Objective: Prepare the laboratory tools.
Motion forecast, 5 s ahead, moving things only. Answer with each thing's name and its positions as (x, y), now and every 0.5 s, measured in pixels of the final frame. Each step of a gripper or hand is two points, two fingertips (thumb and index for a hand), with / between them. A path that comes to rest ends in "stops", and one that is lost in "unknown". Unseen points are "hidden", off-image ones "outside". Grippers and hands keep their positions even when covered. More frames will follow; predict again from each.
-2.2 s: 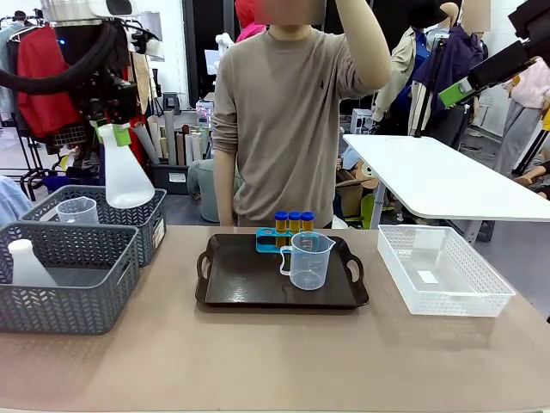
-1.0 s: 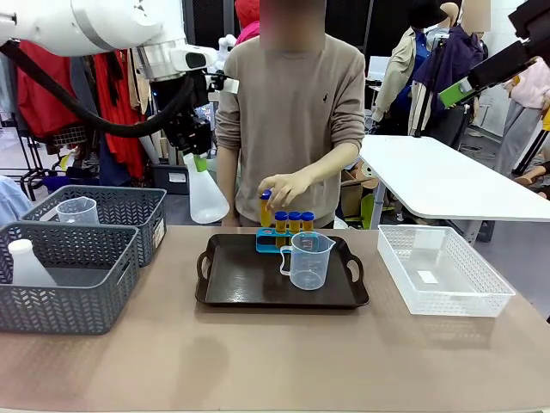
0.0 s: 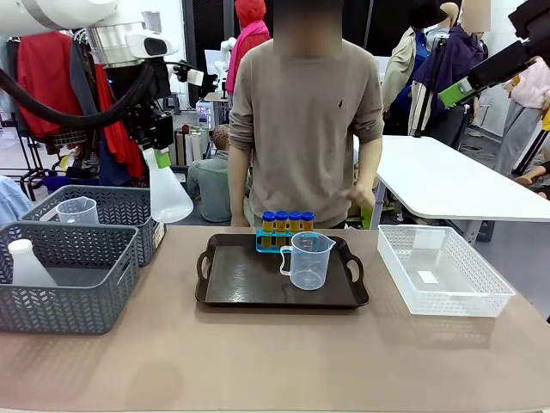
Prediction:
translucent white conical flask: (168, 189) (172, 194) (198, 208) (219, 227) (230, 242) (239, 257) (244, 261) stops
hand on the right: (341, 194)/(357, 213) (349, 222)/(357, 234) outside outside outside outside outside outside outside outside outside
robot's left gripper: (167, 171)/(156, 166) (171, 175)/(161, 170) (198, 189)/(190, 184) (219, 211)/(213, 206) (228, 225)/(222, 220) (241, 244)/(236, 236) (246, 246)/(242, 238) (247, 246)/(243, 238) (252, 248)/(244, 233) (252, 241)/(241, 224) (251, 221)/(239, 206)

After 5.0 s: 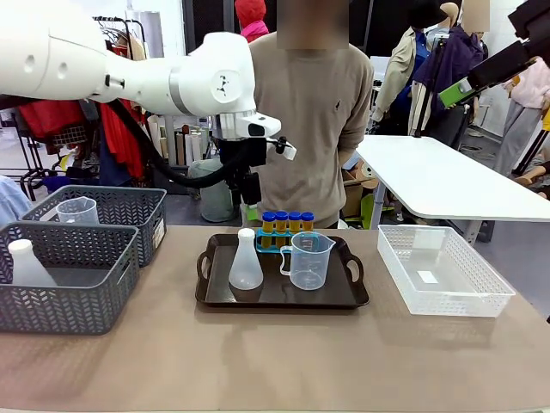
hand on the right: outside outside outside outside outside (354, 241)/(361, 252) (351, 238)/(358, 250) (349, 234)/(357, 245) stops
robot's left gripper: (251, 221)/(239, 206) (238, 202)/(225, 191) (215, 183)/(204, 174) (225, 190)/(215, 181) (222, 181)/(211, 171) (197, 134)/(183, 122) (193, 116)/(179, 101) (183, 106)/(169, 91) stops

